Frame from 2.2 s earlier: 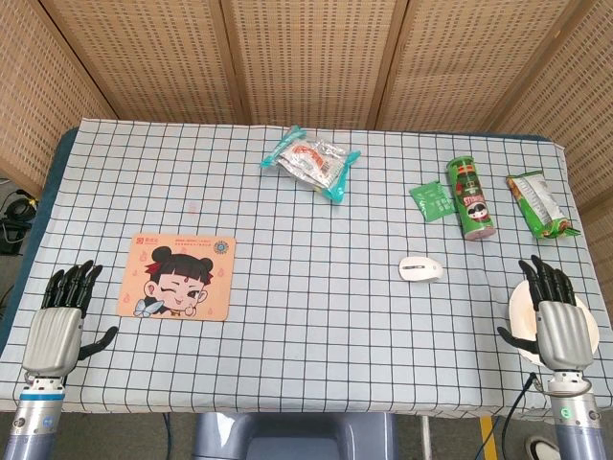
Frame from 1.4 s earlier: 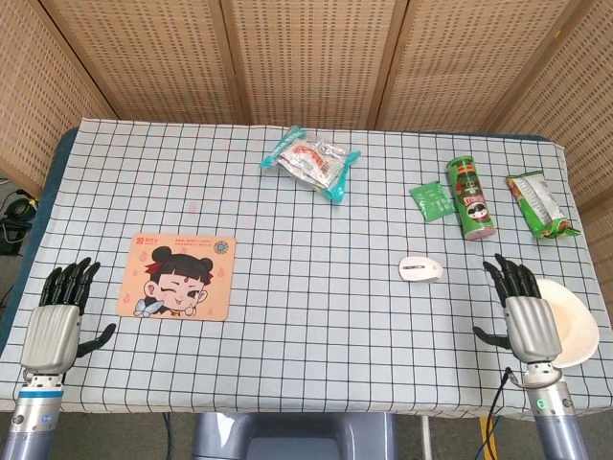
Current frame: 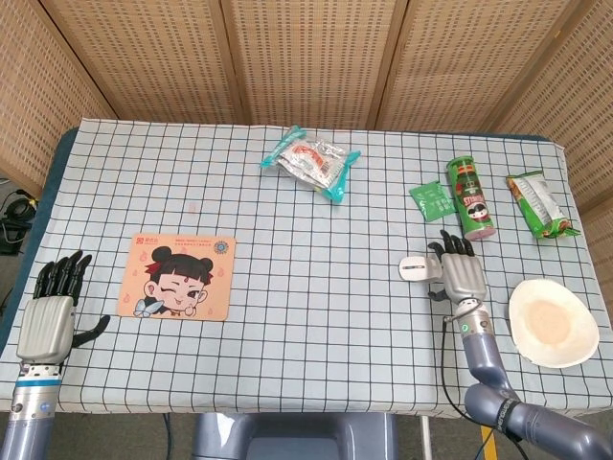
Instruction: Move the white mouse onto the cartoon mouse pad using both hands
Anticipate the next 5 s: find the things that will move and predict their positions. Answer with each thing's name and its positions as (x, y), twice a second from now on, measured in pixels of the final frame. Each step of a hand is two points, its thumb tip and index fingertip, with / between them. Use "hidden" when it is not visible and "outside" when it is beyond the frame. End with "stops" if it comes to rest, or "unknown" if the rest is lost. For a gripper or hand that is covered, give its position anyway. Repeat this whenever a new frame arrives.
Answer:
white computer mouse: (420, 268) (419, 266) (418, 263) (382, 261) (335, 267) (298, 276) (287, 282) (287, 291) (288, 296) stops
left hand: (108, 316)/(90, 256) (109, 316)/(90, 254) (109, 314)/(91, 253) (106, 313)/(88, 252) (103, 311)/(83, 250) (99, 309)/(78, 248) (97, 309)/(75, 247) (97, 309)/(75, 247) (99, 310)/(77, 249) (112, 317)/(94, 255) (133, 311)/(124, 247)
right hand: (429, 293)/(429, 245) (424, 288)/(425, 248) (422, 278)/(421, 247) (387, 277)/(386, 246) (341, 283)/(339, 251) (305, 292)/(302, 259) (294, 297)/(290, 264) (296, 307)/(291, 264) (319, 308)/(311, 258) (382, 305)/(374, 252) (434, 319)/(430, 264)

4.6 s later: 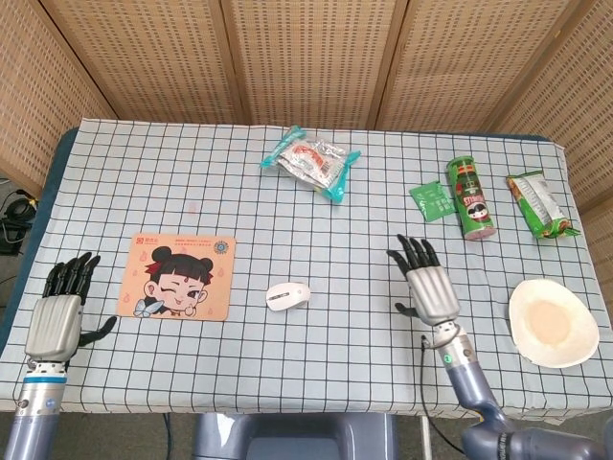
white computer mouse: (288, 296) (288, 296) (288, 296) (288, 296) (288, 296) (289, 291) (291, 281) (295, 276) stops
left hand: (115, 318)/(99, 257) (138, 309)/(131, 244) (194, 293)/(208, 233) (252, 307)/(265, 246) (274, 312)/(288, 253) (278, 308)/(293, 251) (275, 293)/(292, 238) (278, 284)/(298, 229) (273, 288)/(294, 237) (283, 289)/(304, 247) (289, 292)/(313, 257)
right hand: (397, 305)/(388, 251) (444, 322)/(441, 267) (459, 320)/(463, 264) (464, 316)/(471, 258) (465, 316)/(473, 257) (468, 315)/(478, 257) (468, 317)/(477, 258) (469, 316)/(478, 257) (469, 315)/(479, 257) (471, 315)/(481, 256) (473, 314)/(484, 255)

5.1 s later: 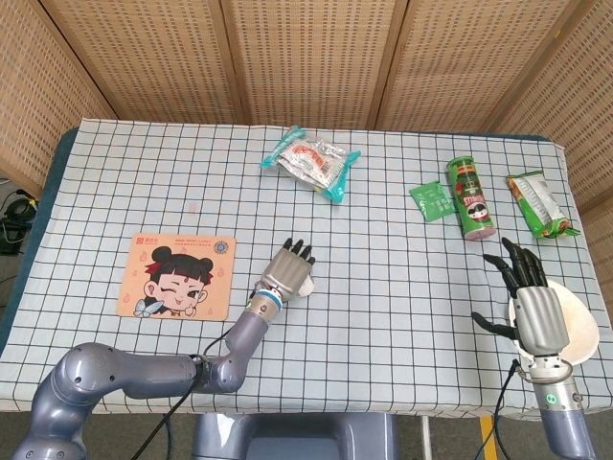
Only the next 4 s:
white computer mouse: (296, 276) (291, 268) (261, 267) (190, 275) (163, 285) (173, 285) (182, 281) stops
left hand: (290, 292)/(314, 259) (285, 286)/(307, 251) (254, 283)/(280, 257) (184, 290)/(210, 266) (158, 299)/(182, 280) (169, 300)/(194, 284) (178, 296)/(212, 276) (169, 286)/(206, 258) (170, 307)/(189, 260)
right hand: (473, 313)/(485, 255) (473, 313)/(485, 255) (476, 312)/(488, 255) (474, 313)/(485, 256) (471, 315)/(481, 258) (472, 315)/(481, 258) (472, 314)/(481, 258) (469, 320)/(474, 264) (469, 329)/(470, 269)

